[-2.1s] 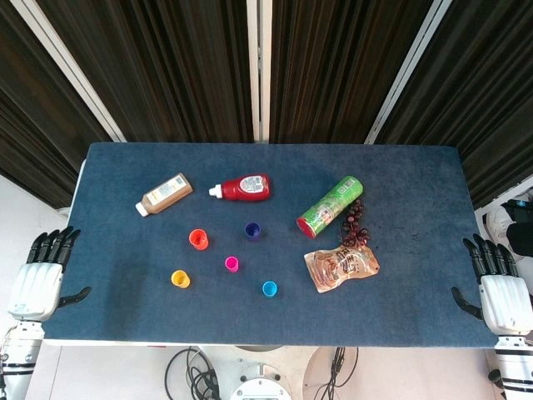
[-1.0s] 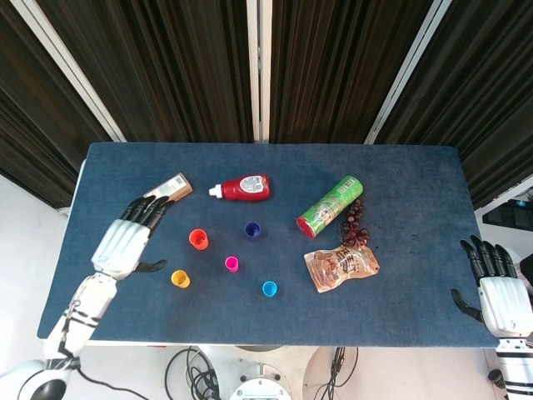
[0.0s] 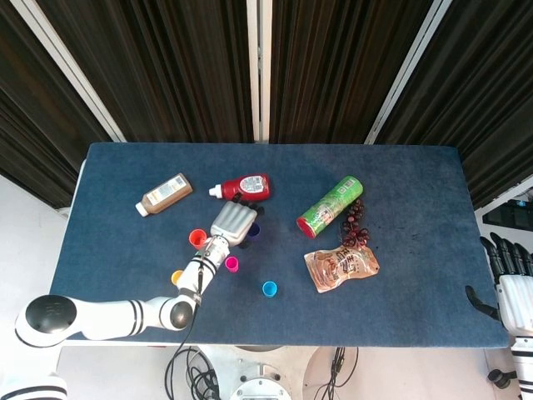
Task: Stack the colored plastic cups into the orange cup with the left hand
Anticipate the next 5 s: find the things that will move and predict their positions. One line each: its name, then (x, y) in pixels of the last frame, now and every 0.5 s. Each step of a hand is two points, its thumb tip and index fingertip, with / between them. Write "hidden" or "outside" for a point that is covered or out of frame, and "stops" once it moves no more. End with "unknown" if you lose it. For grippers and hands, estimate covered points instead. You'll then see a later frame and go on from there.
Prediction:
purple plastic cup: (252, 231) (252, 231) (239, 228) (216, 225) (195, 235) (198, 237) stops
yellow plastic cup: (181, 279) (181, 279) (181, 279) (181, 279) (181, 279) (181, 279) (181, 279) (181, 279) (181, 279) (180, 278) (186, 267)
left robot hand: (247, 243)/(263, 212) (249, 241)/(261, 218) (237, 237)/(247, 215) (215, 235)/(223, 211) (194, 244)/(201, 220) (195, 246)/(205, 216) (180, 269)/(191, 234) (170, 294)/(181, 259) (177, 296)/(189, 266) (180, 290)/(189, 267) (186, 278)/(194, 254)

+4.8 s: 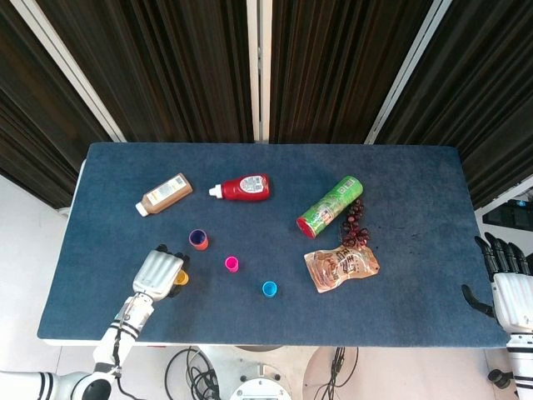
yellow plastic cup: (180, 277) (195, 252) (203, 235) (198, 234) stops
left robot hand: (180, 288)/(188, 265) (195, 263)/(203, 238) (204, 246)/(211, 221) (200, 243)/(205, 220) (201, 245)/(210, 214) (208, 288)/(228, 250) (222, 312)/(244, 277) (252, 302)/(270, 274) (260, 300)/(279, 276) stops
right robot hand: (463, 286)/(476, 237) (463, 286)/(476, 238) (468, 286)/(482, 237) (469, 286)/(483, 236) (469, 285)/(482, 237) (471, 284)/(483, 237) (471, 286)/(484, 238) (475, 288)/(489, 240) (482, 287)/(497, 240) stops

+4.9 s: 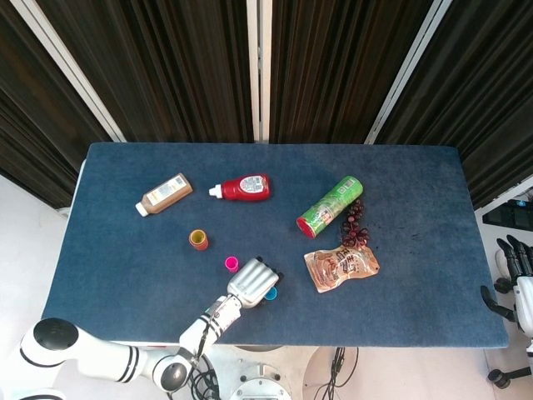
blue plastic cup: (270, 293) (256, 271) (212, 233) (202, 232) (200, 235) (198, 238) (197, 238) (197, 238) (197, 238) (197, 238) hidden
pink plastic cup: (232, 264) hidden (232, 264) (232, 264) (232, 264) (232, 264) (232, 264) (232, 264) (232, 265) (232, 266) (216, 242)
left robot hand: (264, 301)/(281, 279) (251, 282)/(265, 254) (211, 243)/(217, 218) (202, 242)/(207, 217) (200, 242)/(207, 205) (207, 254)/(218, 214) (223, 279)/(241, 246) (226, 278)/(243, 249) (229, 276)/(243, 250) (232, 274)/(244, 252) (217, 252)/(225, 228)
right robot hand: (483, 287)/(498, 239) (481, 287)/(496, 239) (479, 288)/(492, 239) stops

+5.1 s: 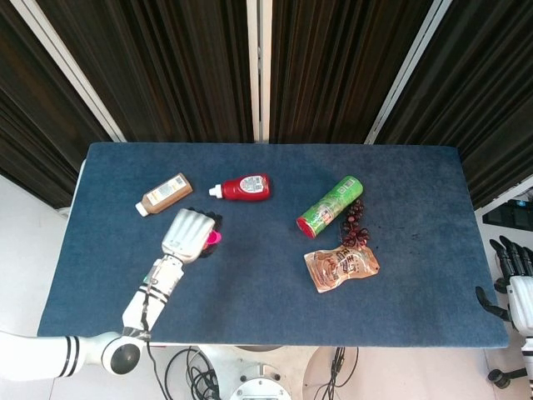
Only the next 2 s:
pink plastic cup: (213, 238) (187, 233) (190, 234) (196, 237) (197, 238)
left robot hand: (214, 248)/(221, 223) (189, 242)/(192, 220) (193, 243)/(196, 222) (195, 241)/(201, 196) (132, 280)/(134, 227)
right robot hand: (477, 288)/(491, 240) (476, 287)/(488, 239) (478, 286)/(491, 239) (476, 287)/(488, 239) (462, 289)/(467, 242)

